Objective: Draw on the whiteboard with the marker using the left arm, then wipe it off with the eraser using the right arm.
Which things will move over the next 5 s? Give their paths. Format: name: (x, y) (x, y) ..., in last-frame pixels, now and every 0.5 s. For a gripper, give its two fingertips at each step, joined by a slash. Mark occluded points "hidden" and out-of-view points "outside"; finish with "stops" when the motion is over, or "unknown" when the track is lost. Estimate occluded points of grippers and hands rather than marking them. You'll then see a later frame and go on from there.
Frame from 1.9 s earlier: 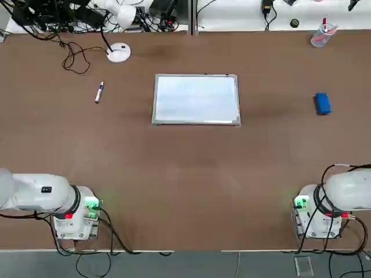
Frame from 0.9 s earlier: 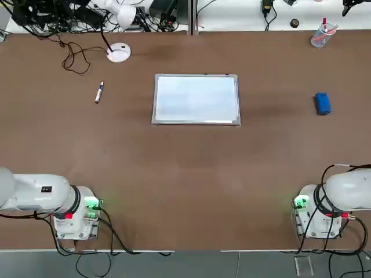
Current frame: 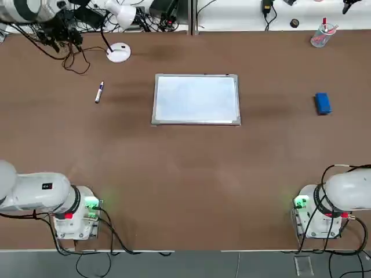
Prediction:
white marker pen: (99, 93) (99, 93) (99, 93) (99, 93) (99, 93) (99, 93) (99, 92) (99, 90) (117, 84) (145, 81) (171, 80)
left gripper: (57, 52)/(79, 49) (68, 67)/(89, 64) (80, 83)/(96, 83) (87, 92)/(100, 91) (91, 94)/(101, 93) (94, 96)/(101, 94) (96, 95)/(101, 93) (97, 93)/(102, 91) (115, 87)/(120, 85) (144, 85)/(149, 82) (169, 84)/(175, 80)
right gripper: (344, 14)/(370, 14) (342, 13)/(370, 14) (340, 13)/(369, 14) (339, 11)/(368, 13) (339, 9)/(368, 11) stops

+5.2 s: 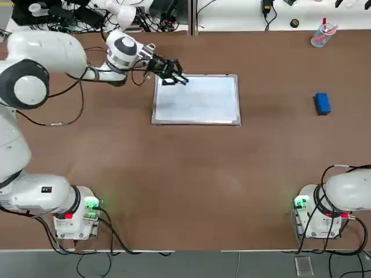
white marker pen: (180, 79) (193, 83) (206, 86) (209, 89) (211, 91) (209, 91) (208, 90) (206, 88) (205, 87) (202, 89) (200, 88)
left gripper: (178, 83)/(183, 79) (191, 86)/(196, 82) (204, 89)/(209, 85) (207, 92)/(212, 87) (208, 94)/(213, 89) (207, 93)/(212, 89) (206, 92)/(211, 87) (204, 90)/(209, 86) (202, 90)/(207, 85) (200, 91)/(205, 87) (197, 90)/(202, 86)

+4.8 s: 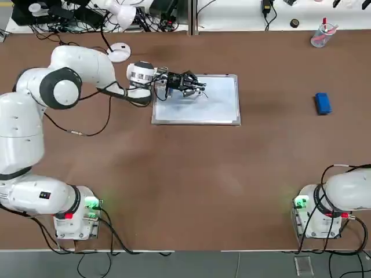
white marker pen: (201, 89) (198, 86) (192, 79) (180, 71) (151, 72) (131, 80) (117, 89) (107, 94) stops
left gripper: (198, 92)/(203, 87) (196, 88)/(201, 84) (190, 81)/(196, 77) (178, 73)/(184, 69) (149, 75)/(154, 72) (129, 83)/(134, 81) (114, 91)/(120, 90) (104, 96)/(110, 95) (103, 97)/(108, 97) (101, 98)/(109, 97) (98, 95)/(110, 96)
right gripper: (334, 8)/(363, 9) (334, 7)/(363, 9) (334, 7)/(362, 9) (333, 8)/(361, 10) (331, 15)/(359, 17) (332, 28)/(358, 28) (334, 41)/(359, 38) (330, 56)/(352, 52) (324, 72)/(344, 68) (319, 84)/(339, 82) (318, 94)/(336, 92)

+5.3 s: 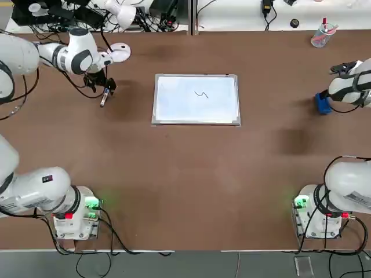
blue eraser: (323, 104) (323, 104) (323, 104) (322, 104) (321, 104) (320, 102) (310, 93) (290, 76) (266, 66) (243, 67) (226, 75)
left gripper: (94, 92)/(112, 94) (86, 65)/(106, 67) (71, 39)/(93, 40) (52, 27)/(74, 25) (40, 23)/(61, 21) (32, 23)/(53, 21) (29, 23)/(50, 21) stops
right gripper: (318, 99)/(335, 97) (317, 102)/(333, 100) (316, 103)/(332, 102) (315, 104)/(330, 103) (315, 104)/(329, 103) (313, 103)/(327, 101) (304, 93)/(318, 91) (284, 74)/(297, 74) (259, 63)/(272, 64) (236, 64)/(250, 66) (219, 72)/(232, 75)

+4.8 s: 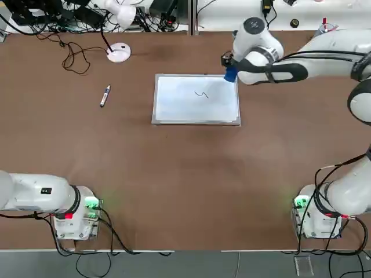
blue eraser: (232, 71) (217, 82) (211, 93) (208, 98) (208, 101) (205, 100) (200, 97) (195, 94) (193, 93) (196, 90) (204, 87)
right gripper: (225, 68)/(238, 71) (211, 78)/(224, 82) (205, 89)/(217, 93) (201, 95)/(214, 99) (201, 97)/(214, 101) (199, 96)/(212, 100) (194, 94)/(206, 98) (188, 92)/(201, 95) (187, 90)/(199, 94) (189, 87)/(202, 91) (198, 84)/(211, 88)

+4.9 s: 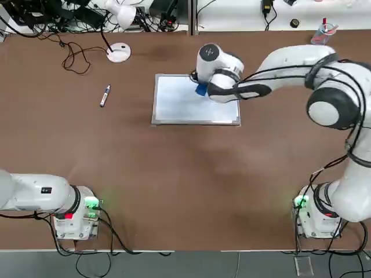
blue eraser: (203, 86) (207, 91) (211, 96) (211, 98) (209, 98) (201, 97) (195, 96) (190, 95) (191, 90) (210, 82) (241, 77)
right gripper: (197, 83)/(210, 87) (201, 88)/(214, 92) (205, 93)/(218, 97) (205, 95)/(218, 98) (202, 95)/(215, 98) (195, 94)/(208, 97) (189, 93)/(202, 96) (184, 92)/(196, 95) (185, 87)/(198, 91) (204, 79)/(217, 82) (235, 75)/(248, 77)

